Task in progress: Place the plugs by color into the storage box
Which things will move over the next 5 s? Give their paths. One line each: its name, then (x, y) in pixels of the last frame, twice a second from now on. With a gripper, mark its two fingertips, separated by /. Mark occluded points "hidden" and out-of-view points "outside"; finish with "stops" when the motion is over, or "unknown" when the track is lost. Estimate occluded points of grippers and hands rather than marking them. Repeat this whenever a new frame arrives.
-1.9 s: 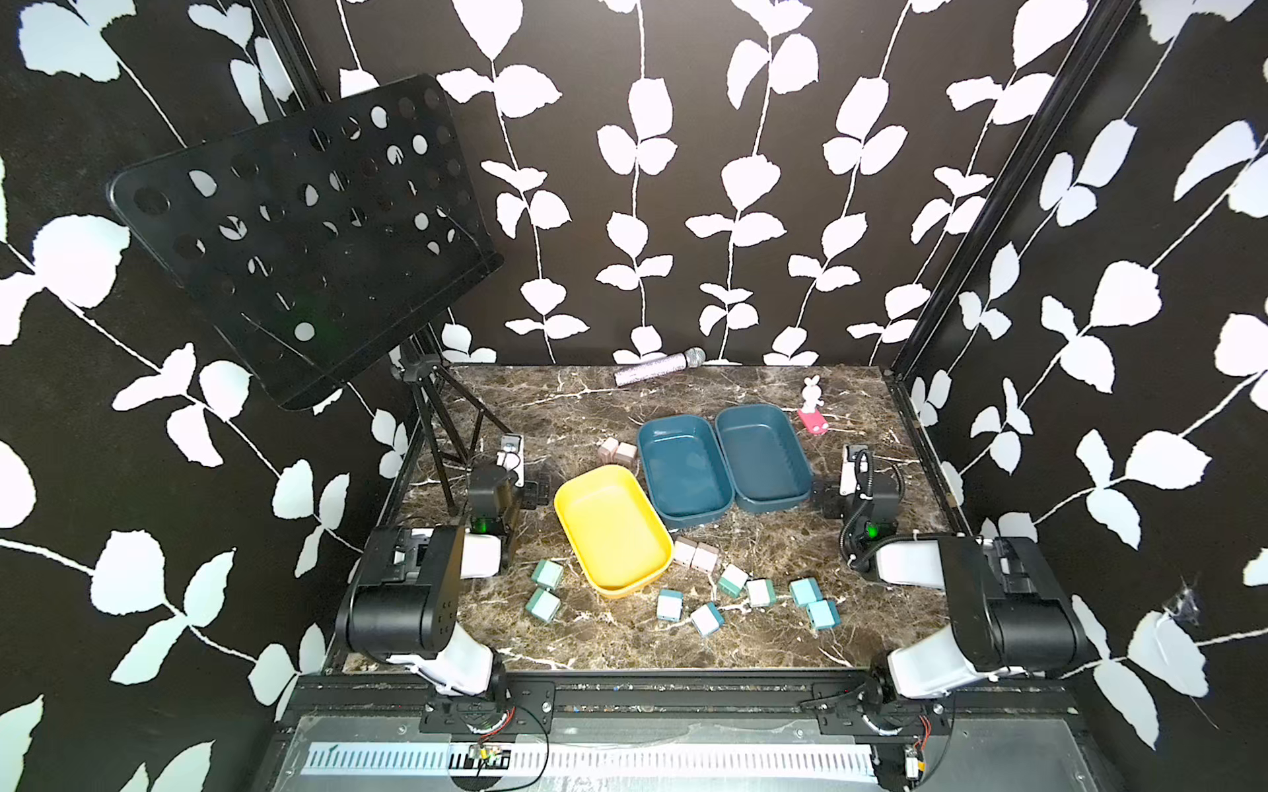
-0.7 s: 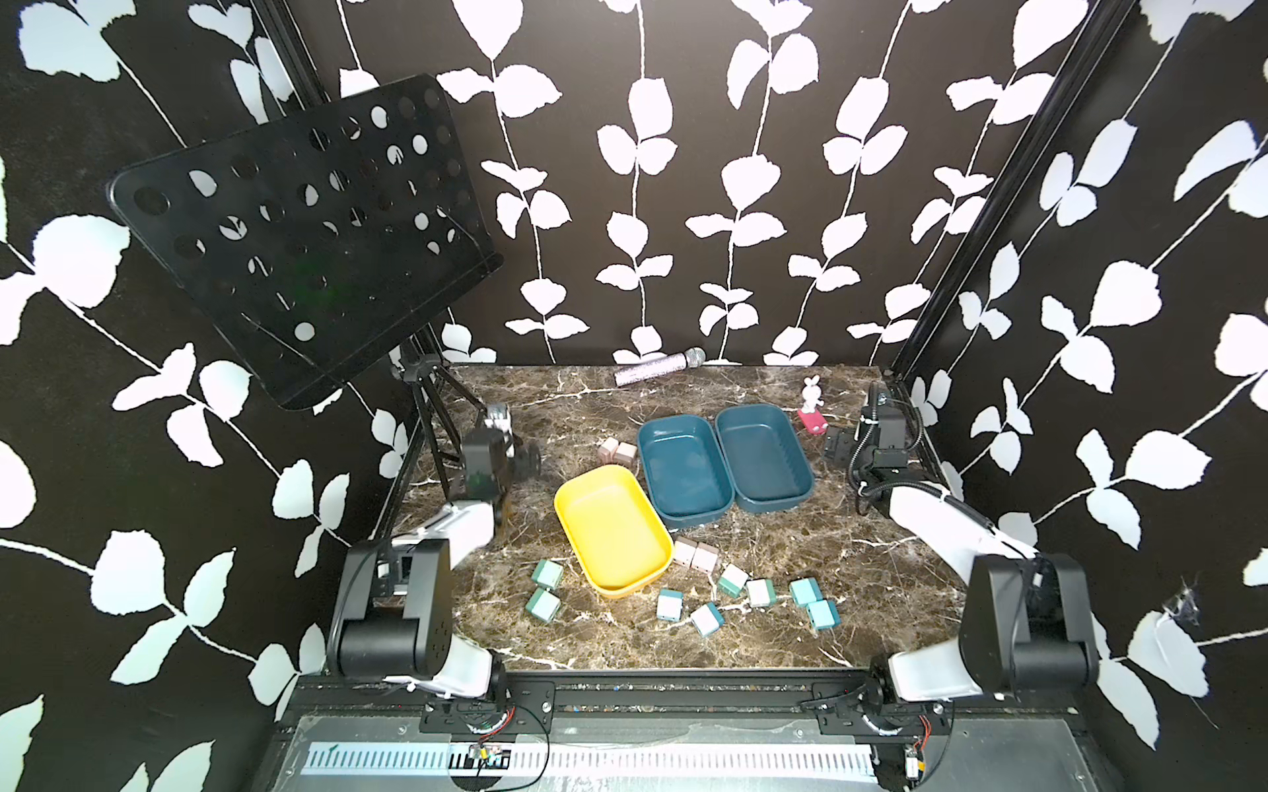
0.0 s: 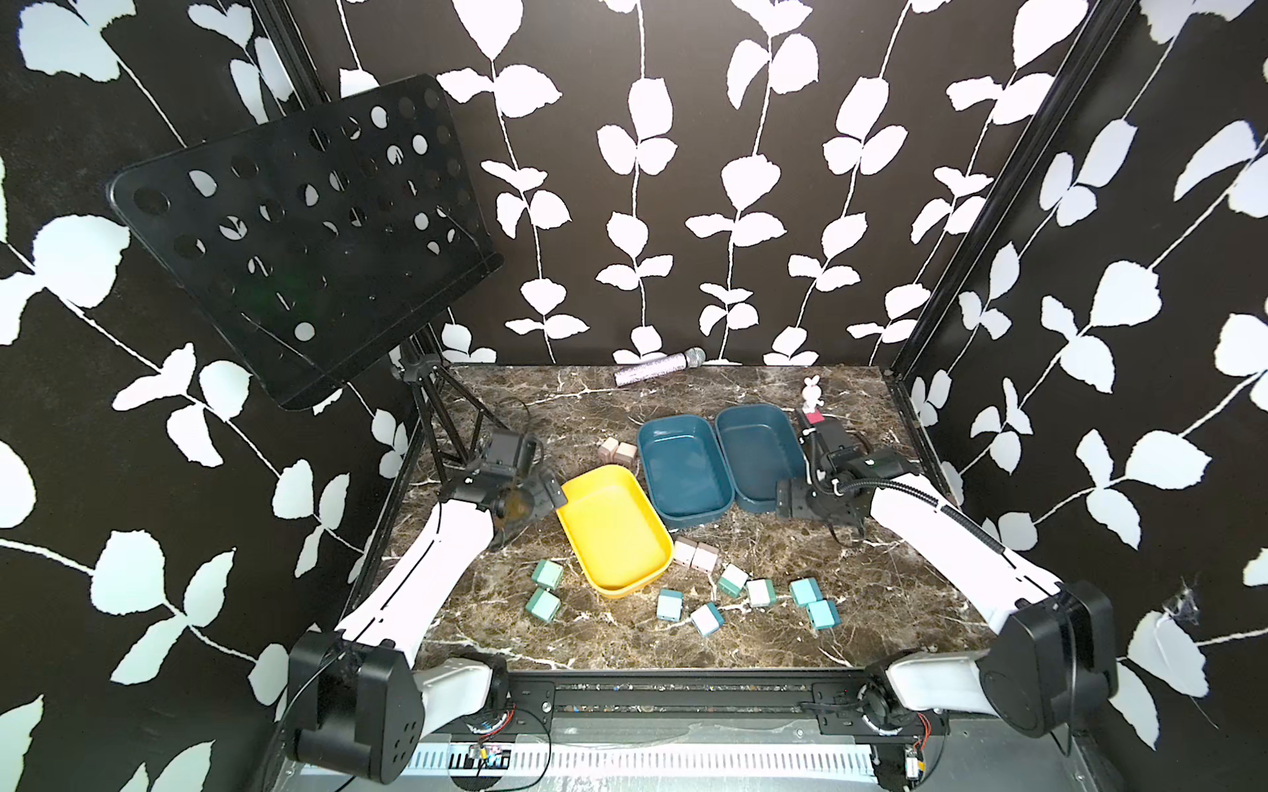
blue plug: (824, 614) (824, 614) (824, 614) (820, 620) (802, 576) (802, 578) (807, 576) (803, 557) (785, 515) (768, 473) (757, 447)
blue plug: (806, 592) (806, 592) (802, 592) (802, 592) (779, 568) stops
robot's left gripper: (506, 522)/(551, 495) (528, 532)/(571, 505) (537, 529)/(580, 503) (539, 527)/(582, 500) stops
robot's right gripper: (780, 505)/(829, 512) (797, 579)/(836, 587) (801, 616)/(838, 627) (802, 626)/(832, 635) (779, 562)/(810, 568) (791, 578)/(816, 585) (798, 570)/(821, 577) (796, 542)/(814, 548) (773, 443)/(789, 448) (755, 440)/(770, 445) (741, 441)/(767, 448)

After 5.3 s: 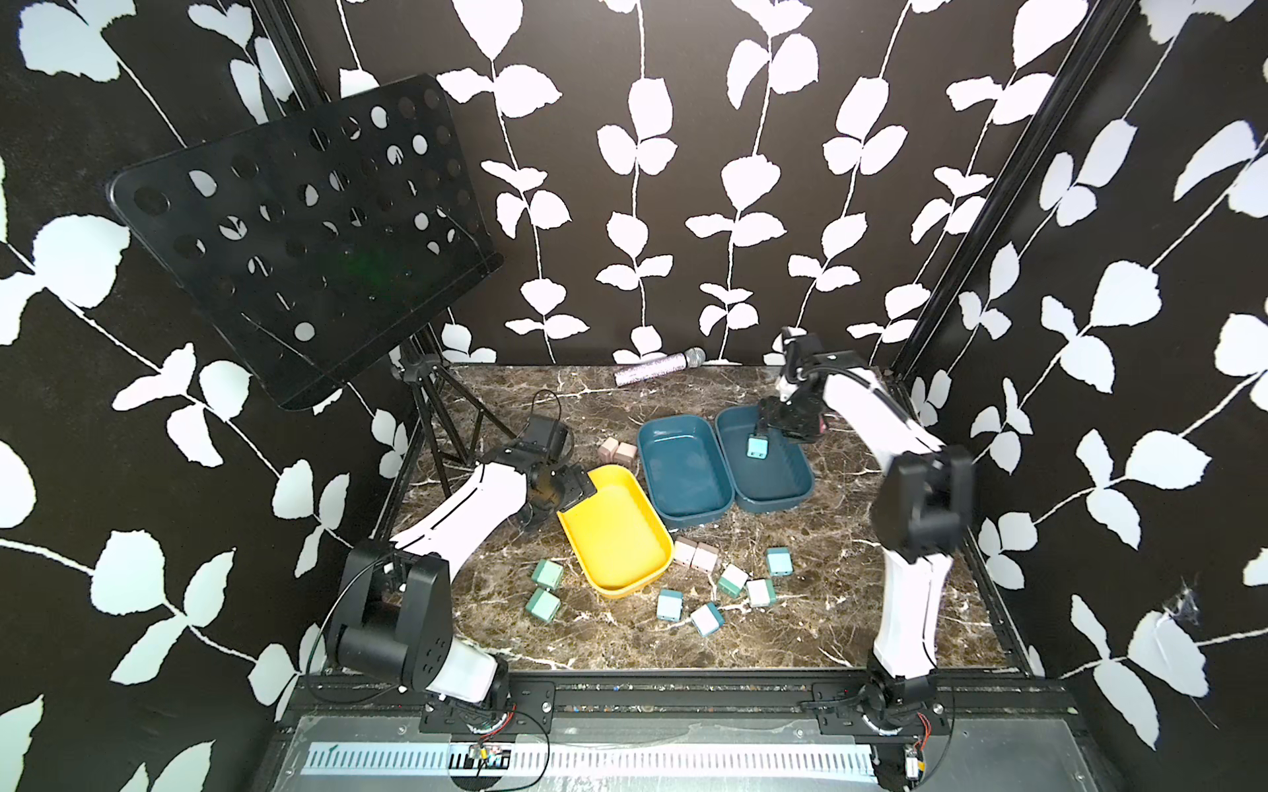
blue plug: (779, 562) (779, 562) (779, 562) (784, 538) (789, 513) (787, 495) (783, 485) (783, 485) hidden (783, 483) (783, 483)
robot's right gripper: (754, 433)/(785, 441) (764, 545)/(799, 548) (756, 553)/(783, 556) (767, 559)/(785, 561) (776, 538)/(795, 540) (769, 466)/(786, 469) (769, 476)/(786, 479) (768, 471)/(796, 476) (724, 544)/(754, 534) (723, 618)/(748, 597) (728, 617)/(754, 595)

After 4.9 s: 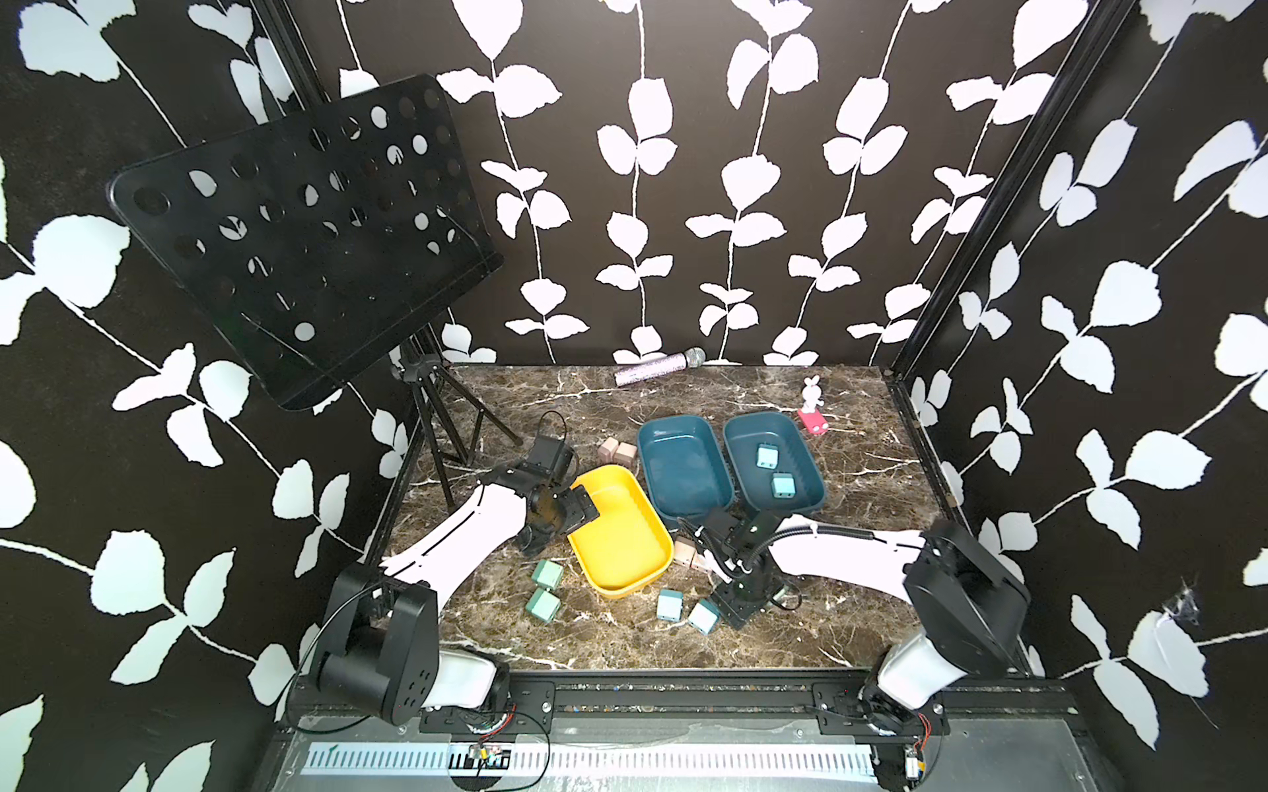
blue and white plug: (705, 616) (701, 616) (701, 616) (701, 618) (726, 567) (751, 516) (751, 465) (742, 457) stops
robot's left gripper: (545, 544)/(587, 516) (545, 542)/(587, 514) (548, 518)/(592, 496) (554, 515)/(598, 498) (556, 520)/(600, 504) (552, 515)/(596, 499) (547, 518)/(592, 500) stops
robot's right gripper: (727, 620)/(753, 599) (719, 601)/(748, 579) (697, 586)/(733, 573) (683, 610)/(719, 605) (702, 617)/(723, 616) (734, 511)/(754, 514) (739, 462)/(756, 464) (729, 456)/(745, 458) (729, 453)/(761, 456) (670, 550)/(711, 548) (650, 595)/(691, 598)

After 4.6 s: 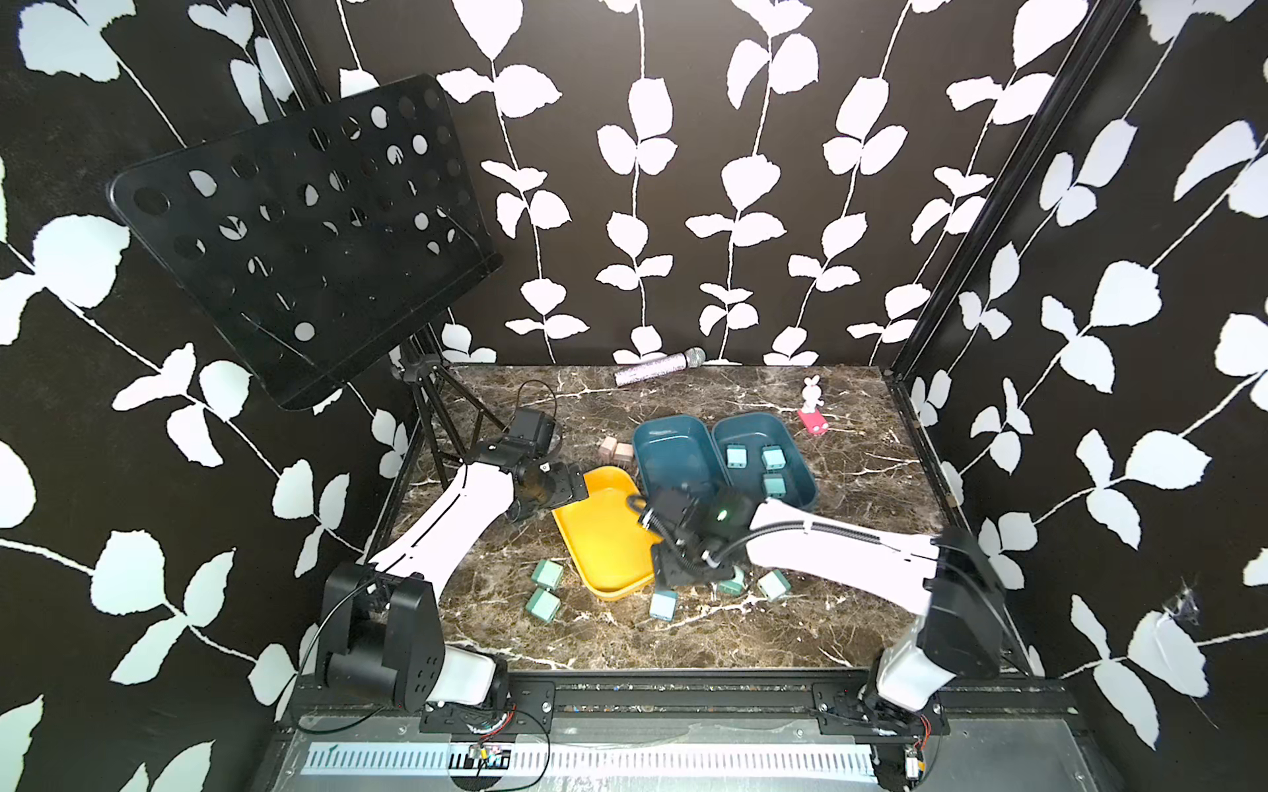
blue and white plug: (664, 604) (662, 606) (667, 602) (674, 598) (699, 562) (724, 527) (749, 491) stops
robot's left gripper: (534, 508)/(580, 491) (537, 520)/(582, 502) (533, 524)/(578, 506) (535, 528)/(579, 509) (533, 525)/(577, 504) (530, 530)/(575, 509) (529, 532)/(574, 510) (530, 533)/(575, 512) (537, 534)/(581, 514) stops
robot's right gripper: (661, 574)/(703, 571) (646, 594)/(686, 599) (648, 599)/(682, 604) (677, 597)/(697, 602) (720, 509)/(739, 516) (744, 478)/(762, 483) (739, 485)/(757, 489) (740, 479)/(773, 487) (746, 548)/(784, 566) (760, 578)/(792, 603) (758, 578)/(779, 597)

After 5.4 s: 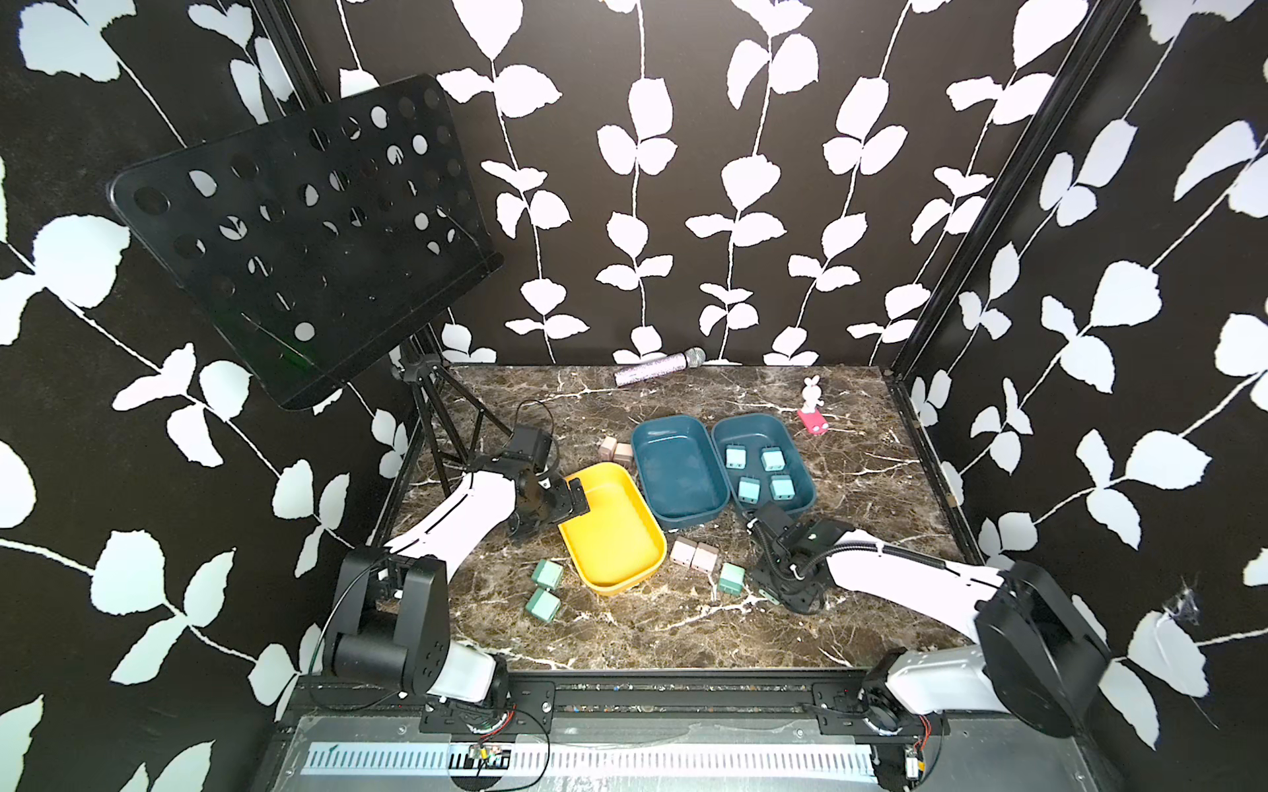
green and white plug: (769, 582) (701, 473) (691, 459) stops
robot's right gripper: (765, 582)/(781, 595) (692, 466)/(710, 471) (680, 457)/(697, 460) (675, 464)/(692, 466) (673, 462)/(706, 464) (705, 522)/(742, 531) (713, 555)/(747, 566) (708, 553)/(738, 566) (733, 567)/(765, 582) (723, 567)/(754, 582) (718, 575)/(747, 589)

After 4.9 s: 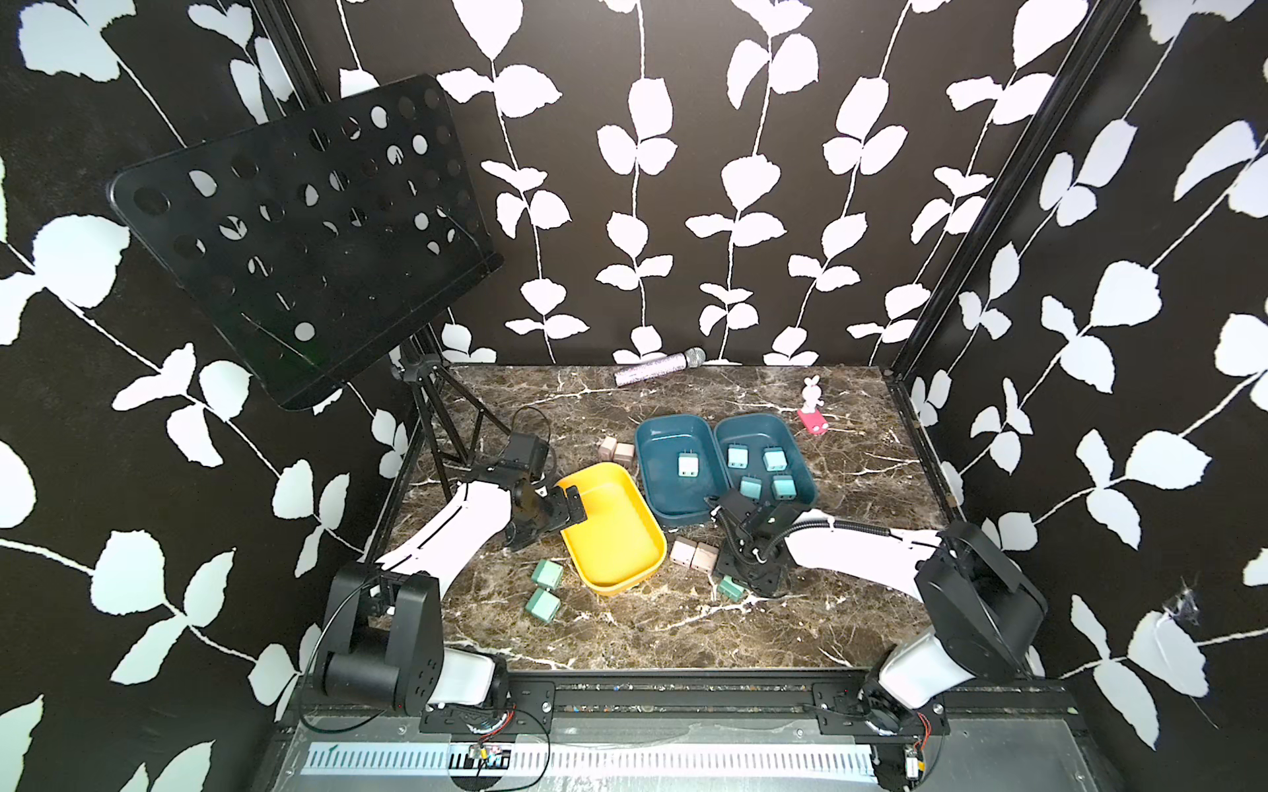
green and white plug: (733, 586) (728, 577) (710, 522) (700, 476) (703, 492) (701, 493) hidden hidden (703, 489) hidden hidden
robot's left gripper: (538, 537)/(581, 516) (539, 538)/(583, 517) (540, 538)/(583, 517) (538, 533)/(582, 514) (525, 547)/(571, 526) (529, 578)/(573, 551) (527, 584)/(570, 555) (512, 578)/(551, 545) (523, 617)/(553, 575) (523, 639)/(550, 602) (521, 624)/(546, 591)
robot's right gripper: (720, 573)/(748, 586) (722, 580)/(740, 589) (708, 524)/(726, 533) (688, 467)/(704, 472) (694, 487)/(710, 491) (685, 489)/(712, 494) (642, 491)/(674, 488) (571, 563)/(603, 549) (579, 553)/(611, 543) (583, 535)/(615, 528) (600, 543)/(633, 537)

